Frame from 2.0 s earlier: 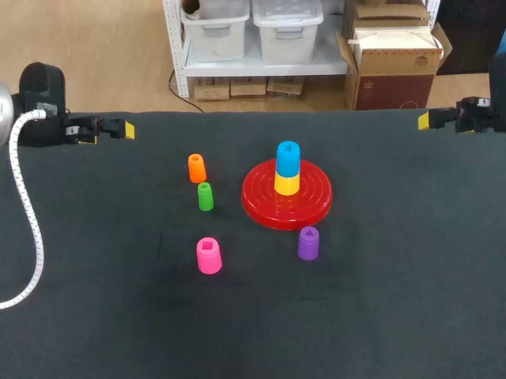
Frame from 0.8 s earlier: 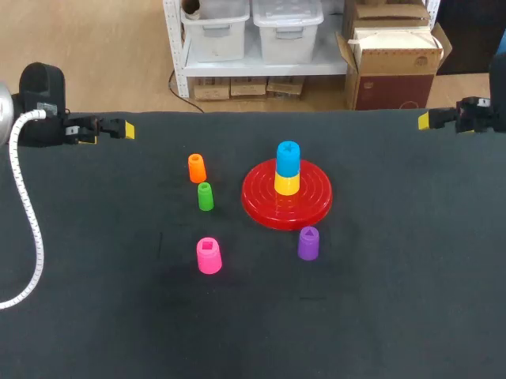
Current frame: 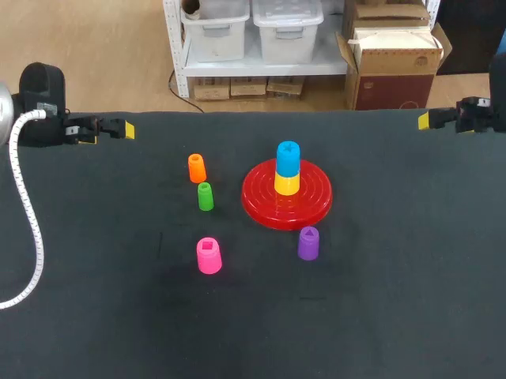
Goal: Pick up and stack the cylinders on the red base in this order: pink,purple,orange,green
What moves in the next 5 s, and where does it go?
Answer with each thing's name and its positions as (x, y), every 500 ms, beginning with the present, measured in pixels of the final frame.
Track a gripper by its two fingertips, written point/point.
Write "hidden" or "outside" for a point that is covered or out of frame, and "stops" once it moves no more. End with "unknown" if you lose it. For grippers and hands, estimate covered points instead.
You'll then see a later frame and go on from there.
left gripper: (134, 132)/(130, 129) (156, 137)/(152, 133) (145, 147)/(122, 126) (117, 163)/(115, 129) (119, 144)/(124, 114) (114, 147)/(114, 118) (112, 147)/(110, 119) stops
right gripper: (419, 123)/(421, 120) (419, 123)/(421, 120) (419, 123)/(421, 120) (419, 123)/(421, 120) (419, 123)/(421, 120) (419, 123)/(421, 120) (419, 123)/(421, 120) (419, 123)/(421, 120) (330, 154)/(332, 149) (261, 198)/(264, 175) (252, 219)/(251, 172)

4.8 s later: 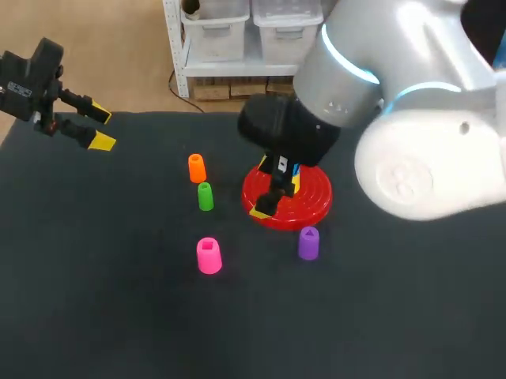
pink cylinder: (209, 256) (209, 256) (209, 256) (209, 256) (209, 256) (209, 256) (209, 256) (209, 256) (230, 213) (251, 170) (291, 144)
right gripper: (255, 216)/(260, 167) (247, 224)/(237, 178) (232, 239)/(212, 197) (213, 262)/(191, 225) (212, 269)/(196, 231) (210, 270)/(198, 232) (212, 275)/(200, 237) (210, 267)/(206, 246) (228, 221)/(229, 203) (246, 176)/(252, 159) (287, 145)/(296, 129)

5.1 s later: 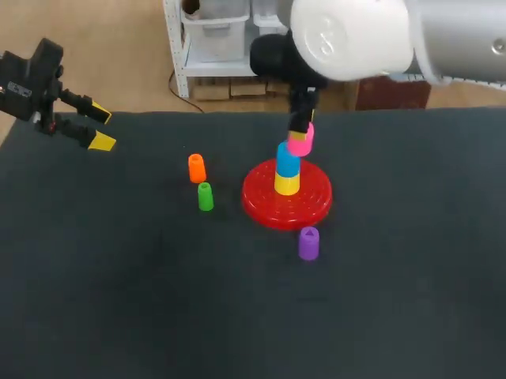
pink cylinder: (300, 139) (293, 137) (289, 140) (289, 142) (288, 139) (288, 139) (288, 139) hidden (288, 139) stops
right gripper: (296, 140)/(306, 123) (290, 137)/(299, 122) (286, 140)/(294, 124) (282, 140)/(291, 123) (266, 136)/(276, 110) (241, 157)/(247, 123) (236, 183)/(238, 144) (276, 238)/(277, 193) (301, 253)/(315, 212) (298, 256)/(317, 216) (303, 251)/(317, 225)

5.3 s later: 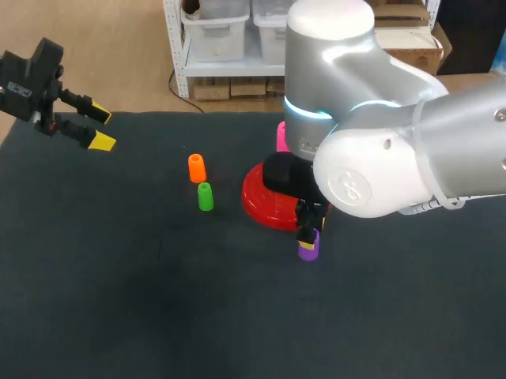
purple cylinder: (308, 243) (300, 202) (292, 128) (292, 99) (290, 112) (288, 115) (288, 116) (287, 117) hidden hidden hidden
right gripper: (306, 249)/(316, 231) (300, 205)/(308, 190) (295, 131)/(299, 116) (296, 98)/(297, 86) (294, 110)/(294, 97) (292, 112)/(292, 99) (284, 111)/(286, 95) (267, 107)/(271, 83) (236, 129)/(241, 101) (202, 156)/(207, 126) (188, 170)/(195, 140)

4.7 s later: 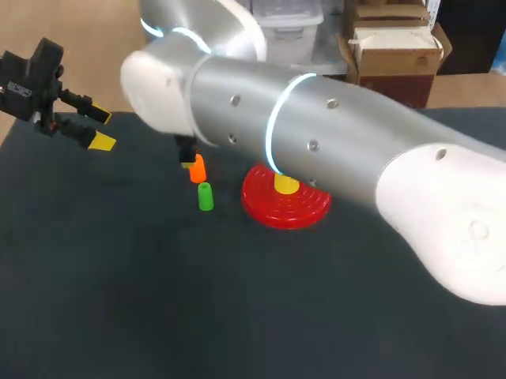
orange cylinder: (197, 168) (197, 168) (197, 168) (197, 168) (196, 167) (197, 154) (214, 121) (239, 109) (264, 98) (286, 90) (287, 96)
right gripper: (188, 167)/(194, 137) (188, 172)/(197, 143) (189, 176)/(200, 148) (189, 179)/(202, 153) (191, 171)/(199, 158) (194, 152)/(200, 142) (215, 114)/(217, 104) (240, 101)/(242, 92) (265, 88)/(266, 79) (287, 80)/(288, 71) (286, 87)/(288, 77)

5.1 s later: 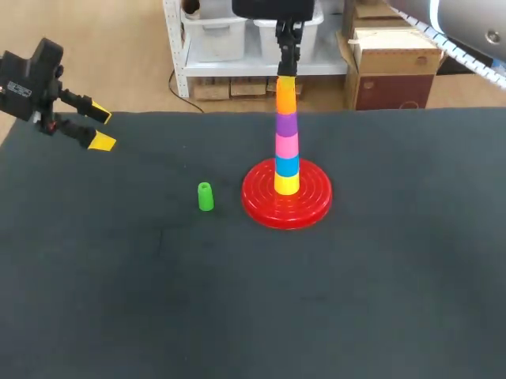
green cylinder: (206, 197) (206, 197) (206, 197) (206, 197) (206, 197) (206, 197) (206, 170) (207, 136) (219, 109) (248, 92) (276, 75)
right gripper: (285, 88)/(287, 78) (282, 92)/(287, 73) (239, 128)/(242, 104) (207, 169)/(209, 140) (202, 197)/(206, 166) (201, 198)/(206, 176) (202, 168)/(207, 152) (203, 133)/(208, 120) (215, 104)/(220, 94) (244, 86)/(250, 77) (273, 69)/(280, 59)

